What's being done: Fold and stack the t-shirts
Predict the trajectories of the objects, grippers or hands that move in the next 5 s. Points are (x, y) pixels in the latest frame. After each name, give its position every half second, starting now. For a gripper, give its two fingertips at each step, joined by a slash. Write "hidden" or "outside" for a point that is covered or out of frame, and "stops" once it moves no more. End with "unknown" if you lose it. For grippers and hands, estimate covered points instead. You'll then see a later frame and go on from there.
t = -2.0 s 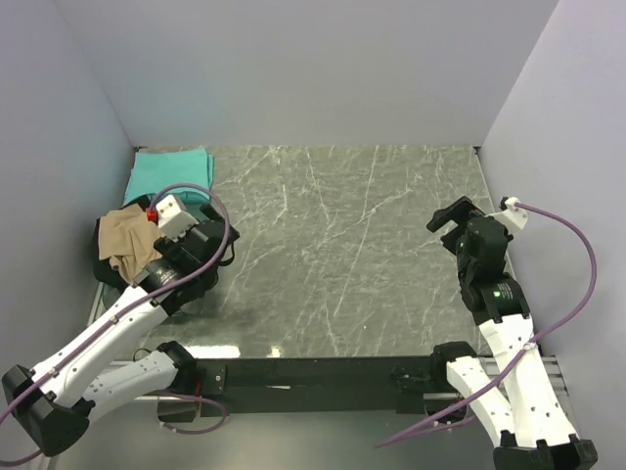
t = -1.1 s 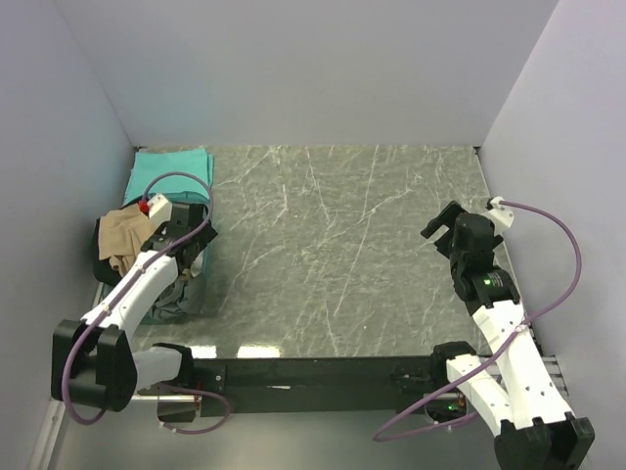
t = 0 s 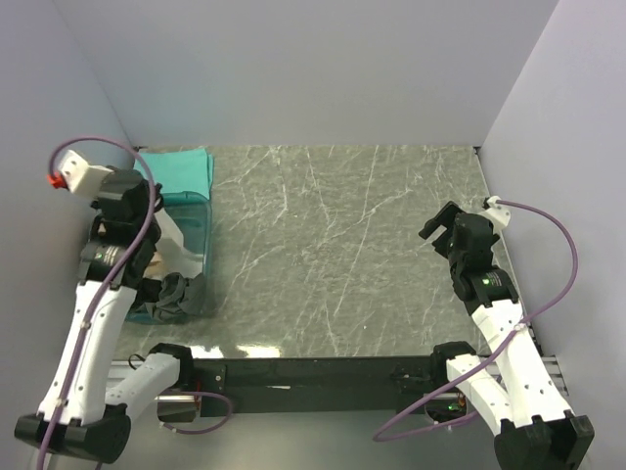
white t-shirt with robot print: (165, 248) (148, 230) (167, 202) (170, 170) (175, 160) (259, 185) (305, 179) (323, 199) (314, 242) (309, 259) (312, 258)
translucent teal plastic bin: (158, 258) (160, 259) (175, 260) (187, 259) stops
tan t-shirt: (127, 244) (84, 247) (88, 261) (102, 263) (112, 266) (117, 261) stops
black t-shirt: (123, 262) (129, 281) (143, 280) (152, 267) (151, 264) (147, 255) stops
grey t-shirt: (168, 296) (169, 297) (174, 306) stops
robot's left gripper: (138, 176)/(138, 176) (110, 113)/(110, 113) (166, 61)/(166, 61) (135, 5)/(135, 5) outside (324, 15)/(324, 15) (385, 40)/(385, 40) (379, 11)/(379, 11) (367, 104)/(368, 104) (291, 226)/(325, 225) (282, 277)/(310, 277)

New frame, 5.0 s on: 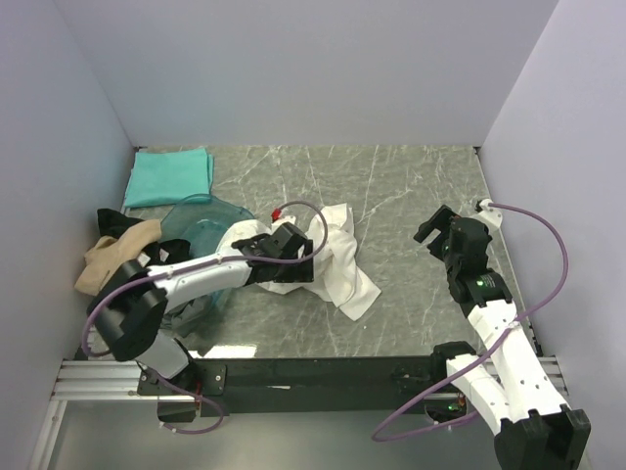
white t-shirt with robot print: (310, 258) (341, 263) (359, 270) stops
translucent teal plastic bin: (190, 259) (190, 259) (190, 259) (190, 259) (190, 259) (190, 259) (190, 259) (190, 259) (187, 259) (157, 265) (141, 269)
tan t-shirt: (117, 261) (117, 261) (117, 261) (117, 261) (117, 261) (117, 259) (125, 249) (160, 246) (173, 249) (140, 257) (126, 259)
black t-shirt: (147, 255) (147, 255) (147, 255) (147, 255) (147, 255) (148, 256) (151, 260) (149, 260) (147, 263) (118, 275) (108, 283)
grey t-shirt: (177, 306) (177, 306) (177, 306) (177, 306) (177, 306) (177, 306) (177, 306) (177, 306) (173, 307) (150, 311) (137, 314)
robot's left gripper: (279, 276)/(310, 276) (338, 274)/(338, 274) (352, 242)/(377, 246) (156, 233)/(176, 201) (118, 267)/(130, 233) (129, 260)/(130, 259) (113, 219)/(113, 219) (165, 200)/(165, 199) (175, 256)/(175, 256) (138, 266)/(138, 265) (118, 273)/(118, 265)

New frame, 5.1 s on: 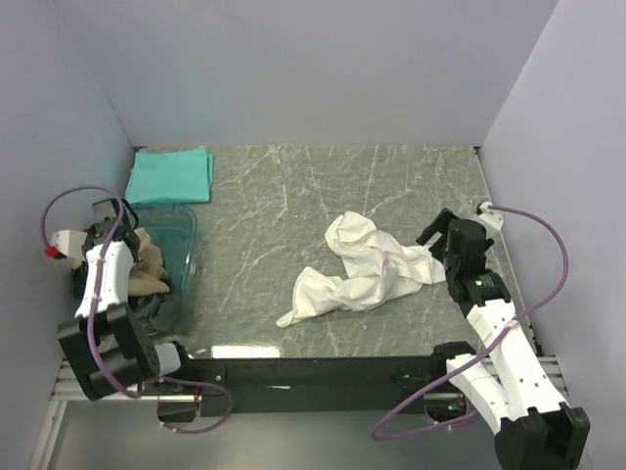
white t-shirt with robot print: (361, 271) (361, 271) (361, 271) (361, 271) (361, 271) (361, 271) (363, 264) (377, 233) (389, 197) (375, 158) (344, 213)
robot's left gripper: (116, 270)/(118, 249) (157, 218)/(173, 185) (219, 215)/(248, 198) (273, 276)/(301, 273) (298, 306)/(320, 310) (299, 299)/(299, 299) (297, 290)/(297, 290) (286, 202)/(286, 202) (227, 161)/(227, 161) (232, 129)/(232, 129) (207, 170)/(221, 160)
robot's right gripper: (427, 229)/(453, 247) (422, 229)/(450, 247) (420, 228)/(448, 244) (416, 234)/(444, 250) (414, 245)/(442, 262) (413, 269)/(437, 287) (417, 284)/(417, 284) (457, 219)/(457, 219) (503, 186)/(503, 186) (468, 129)/(468, 129) (418, 213)/(428, 219)

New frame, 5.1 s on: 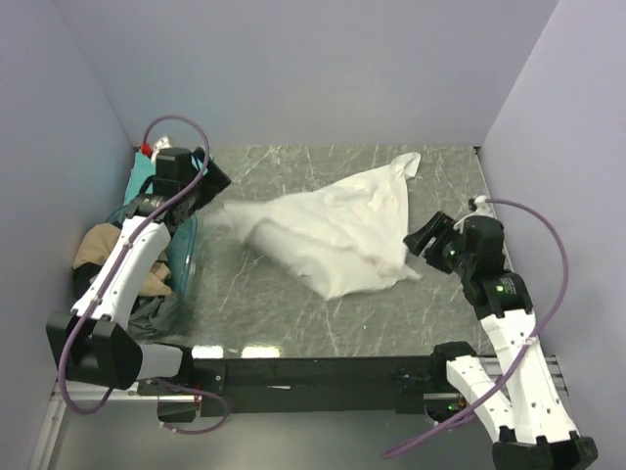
white t-shirt with robot print: (337, 229) (333, 235) (333, 235) (333, 235) (333, 235) (340, 236) (348, 238) (356, 242) (357, 243) (357, 243) (347, 240)
robot's left gripper: (202, 198)/(227, 178) (229, 222)/(256, 204) (254, 265)/(283, 253) (246, 262)/(275, 250) (240, 263)/(269, 250) (228, 265)/(258, 250) (224, 265)/(253, 249) (238, 242)/(264, 226) (247, 233)/(272, 219) (266, 226)/(266, 226) (253, 195)/(253, 195)
robot's right gripper: (405, 237)/(424, 248) (402, 232)/(424, 245) (369, 253)/(393, 259) (373, 268)/(393, 272) (380, 270)/(380, 270) (384, 263)/(384, 263) (445, 260)/(445, 260) (437, 268)/(438, 268) (439, 262)/(456, 277) (432, 262)/(436, 265) (449, 226)/(449, 226)

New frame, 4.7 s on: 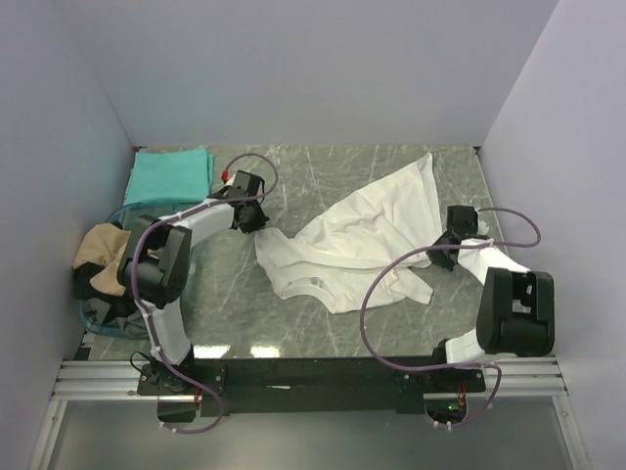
white t-shirt with robot print: (357, 243) (338, 238) (376, 214) (339, 233) (319, 248) (335, 247) stops
robot's left gripper: (262, 226)/(262, 226) (231, 165)/(231, 165) (132, 116)/(132, 116) (86, 120)/(86, 120) (163, 93)/(163, 93) (239, 136)/(260, 130) (239, 142)/(269, 134) (260, 243)/(289, 235) (238, 276)/(267, 265) (223, 264)/(248, 247) (221, 266)/(249, 250)
robot's right gripper: (433, 259)/(433, 259) (476, 195)/(476, 195) (582, 158)/(582, 158) (583, 183)/(583, 183) (503, 171)/(503, 171) (434, 166)/(443, 172) (423, 173)/(446, 188) (411, 232)/(432, 249) (403, 257)/(424, 274) (404, 259)/(425, 276) (408, 258)/(430, 275)

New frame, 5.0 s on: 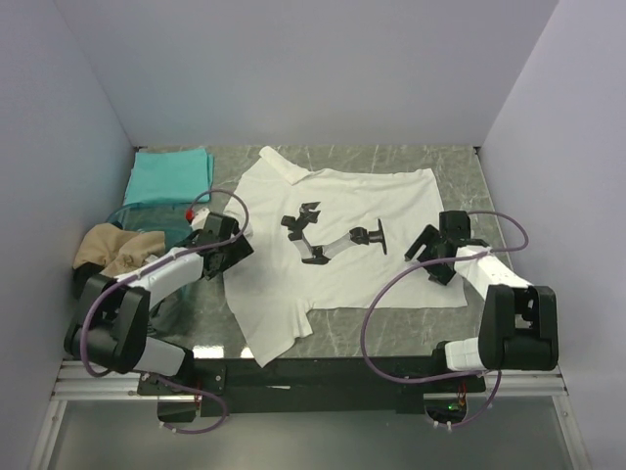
white t-shirt with robot print: (332, 246) (332, 246) (332, 246) (332, 256) (330, 265) stops
robot's left gripper: (220, 268)/(246, 251) (231, 242)/(260, 227) (238, 243)/(265, 229) (232, 251)/(258, 235) (221, 286)/(250, 269) (255, 203)/(282, 188) (279, 197)/(305, 186) (279, 192)/(304, 181) (292, 180)/(313, 166) (301, 148)/(320, 135) (287, 127)/(313, 115)
robot's right gripper: (407, 259)/(429, 276) (414, 249)/(437, 267) (413, 253)/(436, 271) (421, 270)/(443, 290) (424, 278)/(446, 300) (420, 234)/(443, 254) (385, 248)/(409, 262) (385, 248)/(410, 261) (385, 250)/(410, 263) (385, 250)/(409, 263) (392, 227)/(417, 241)

